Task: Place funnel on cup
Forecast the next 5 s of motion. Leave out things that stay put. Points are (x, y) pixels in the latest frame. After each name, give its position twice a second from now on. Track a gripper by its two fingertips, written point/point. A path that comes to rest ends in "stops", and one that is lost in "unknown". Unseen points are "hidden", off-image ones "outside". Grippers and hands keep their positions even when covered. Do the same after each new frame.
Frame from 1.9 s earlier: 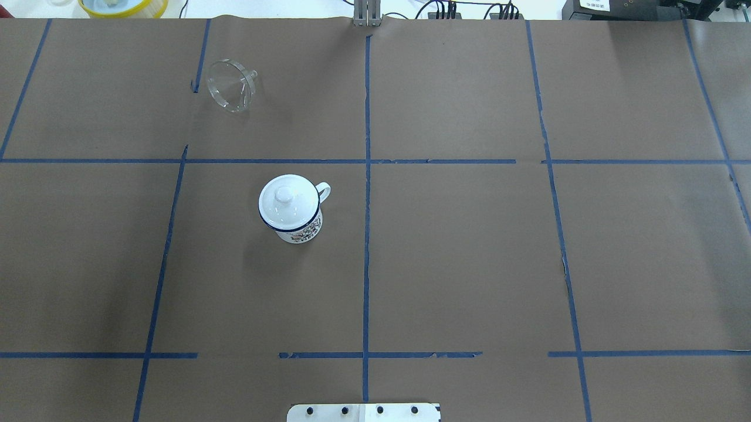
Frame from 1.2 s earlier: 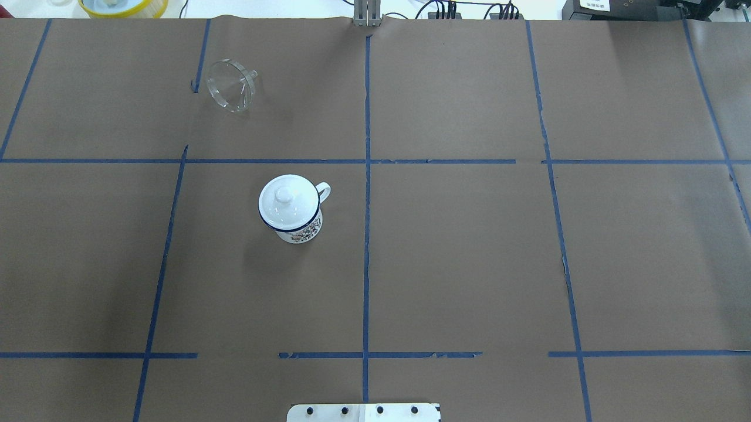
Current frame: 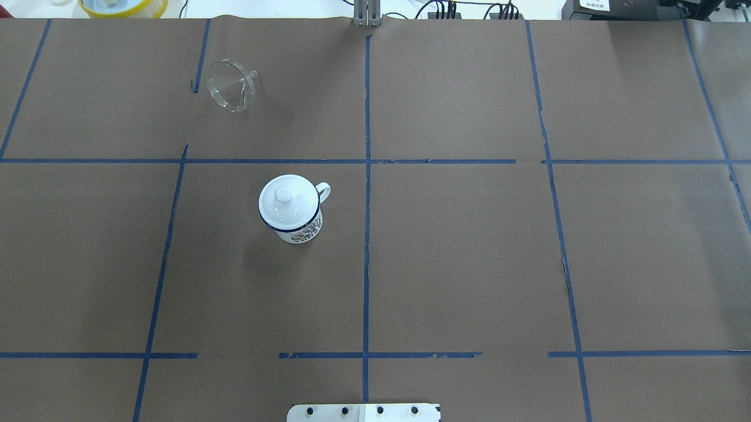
white cup lid: (289, 202) (289, 202) (289, 202) (289, 202) (289, 202) (288, 202) (287, 202) (287, 203) (254, 199) (208, 207) (196, 222)
robot's left gripper: outside (92, 83)/(139, 80) (231, 158)/(281, 148) (261, 187)/(309, 177) (262, 191)/(310, 181) (259, 192)/(306, 183) (275, 191)/(294, 188) (276, 191)/(293, 188) (251, 180)/(270, 179) (185, 196)/(204, 197) (184, 207)/(200, 208)

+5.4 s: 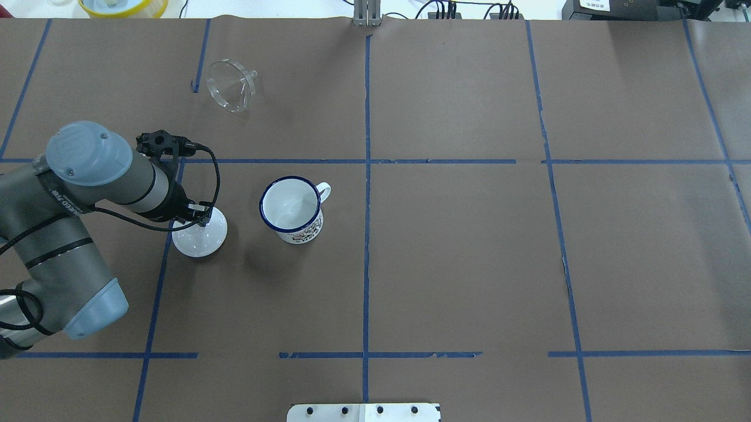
clear glass funnel: (232, 86) (232, 86) (232, 86) (232, 86) (232, 86) (232, 86) (234, 86) (236, 87) (245, 64) (245, 52) (241, 96)
robot's left gripper: (188, 219)/(204, 221) (184, 218)/(217, 222) (174, 165)/(219, 160) (189, 114)/(218, 82) (206, 96)/(213, 55) (218, 89)/(220, 48) (225, 87)/(226, 49) (231, 70)/(231, 61) (236, 41)/(236, 40) (254, 5)/(255, 3) (253, 65)/(254, 63)

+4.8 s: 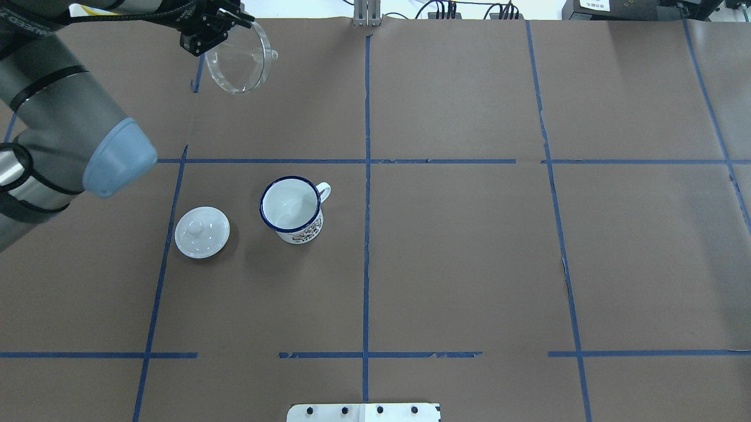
clear glass funnel: (239, 57) (247, 158) (271, 188) (280, 195) (287, 198) stops
robot's left gripper: (250, 26)/(251, 24) (272, 137)/(274, 135) (294, 171)/(297, 170) (305, 174)/(307, 173) (309, 175)/(311, 175) (302, 178)/(317, 173) (255, 162)/(306, 152) (88, 70)/(144, 79) outside outside outside

